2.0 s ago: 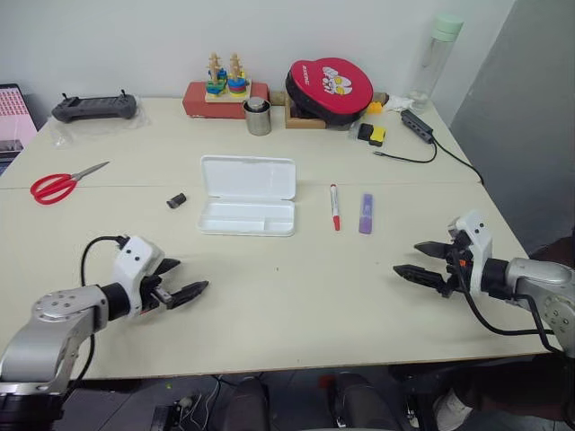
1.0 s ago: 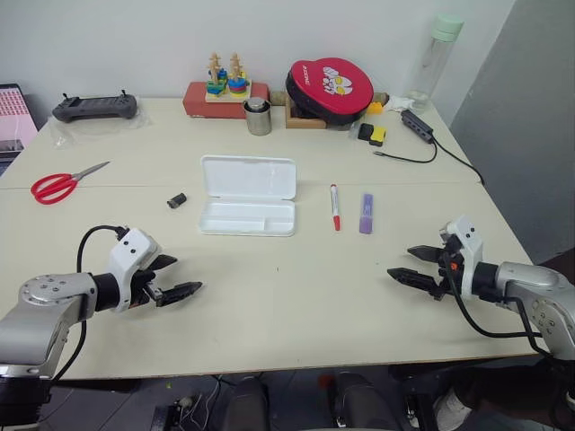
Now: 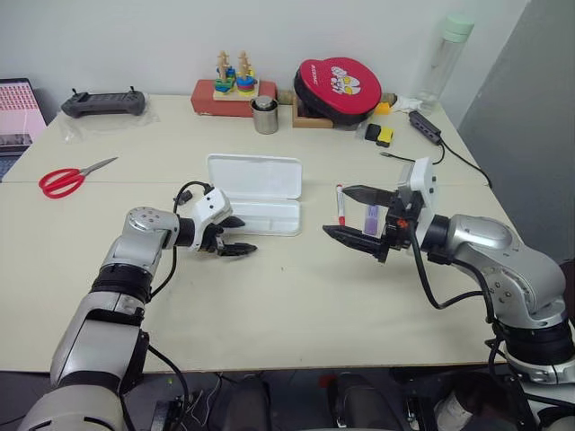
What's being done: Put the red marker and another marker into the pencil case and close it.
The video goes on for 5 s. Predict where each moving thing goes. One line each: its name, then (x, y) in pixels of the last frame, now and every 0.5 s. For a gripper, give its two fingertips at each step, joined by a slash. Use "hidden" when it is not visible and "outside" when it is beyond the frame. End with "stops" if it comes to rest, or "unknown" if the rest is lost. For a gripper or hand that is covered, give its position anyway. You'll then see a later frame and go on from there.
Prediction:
white plastic pencil case: (249, 196) (250, 198) (261, 228) (262, 241) stops
red and white marker: (337, 207) (337, 207) (337, 207) (337, 207) (337, 207) (337, 207) (337, 203) (309, 126) (285, 183) (281, 228) (276, 254)
left gripper: (245, 224)/(257, 248) (259, 228)/(263, 237) (274, 262)/(277, 269) (274, 277)/(277, 284) (282, 251)/(290, 268) (301, 182)/(327, 210) (296, 162)/(327, 186) (248, 185)/(273, 217) (249, 199)/(272, 231) (266, 201)/(289, 233) (302, 192)/(326, 225)
right gripper: (342, 189)/(323, 227) (344, 198)/(325, 235) (348, 204)/(330, 240) (350, 211)/(328, 240) (348, 208)/(324, 229) (350, 211)/(322, 222) (345, 209)/(338, 214) (323, 138)/(315, 145) (310, 162)/(298, 177) (317, 169)/(299, 193) (352, 180)/(326, 198)

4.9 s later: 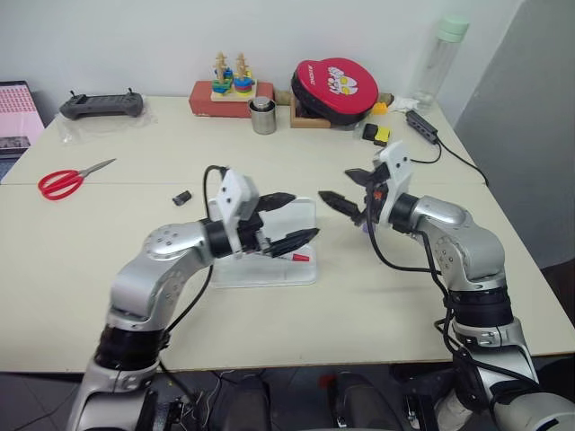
purple highlighter: (368, 214) (368, 214) (371, 208) (313, 177) (259, 245) (247, 268) (250, 276) stops
small black eraser: (180, 199) (180, 199) (180, 199) hidden (180, 199) (180, 199) (180, 199) (180, 199) (180, 199) (178, 199) (193, 196)
left gripper: (296, 197)/(319, 230) (325, 175)/(353, 206) (321, 171)/(349, 200) (248, 184)/(277, 211) (193, 236)/(222, 263) (183, 242)/(214, 268) (179, 215)/(213, 236) (163, 186)/(199, 192) (167, 190)/(194, 194) (170, 196)/(185, 199) (187, 197)/(196, 200)
right gripper: (344, 171)/(318, 192) (385, 212)/(357, 222) (381, 212)/(366, 217) (326, 181)/(314, 193) (270, 240)/(264, 257) (256, 260)/(253, 278) (239, 219)/(232, 262) (258, 154)/(239, 195) (272, 145)/(250, 185) (279, 142)/(255, 181) (287, 143)/(265, 182)

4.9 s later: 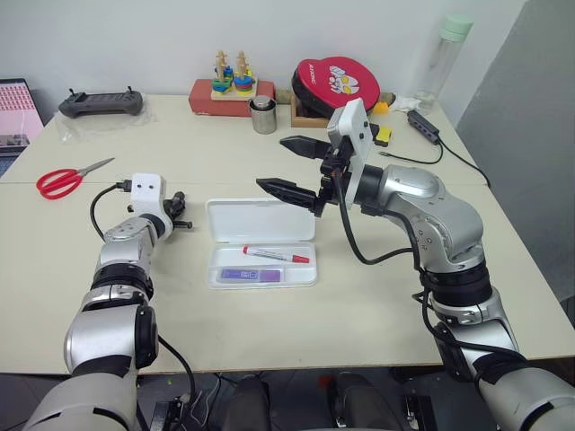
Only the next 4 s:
white plastic pencil case: (259, 243) (259, 243) (259, 243) (259, 243) (259, 243) (259, 243) (259, 243) (257, 261) (260, 265)
small black eraser: (177, 198) (256, 185) (298, 226) (302, 265) (297, 271) (291, 273) (291, 273) hidden hidden
left gripper: (171, 199)/(181, 202) (251, 185)/(259, 191) (294, 224)/(299, 233) (299, 261)/(303, 270) (281, 240)/(293, 256) (255, 199)/(279, 226) (210, 205)/(239, 225) (205, 212)/(233, 233) (177, 210)/(210, 223)
right gripper: (279, 142)/(256, 181) (319, 146)/(302, 186) (343, 189)/(330, 229) (347, 220)/(335, 261) (337, 203)/(325, 236) (323, 170)/(309, 192) (288, 182)/(292, 192) (278, 243)/(277, 248) (318, 216)/(311, 226)

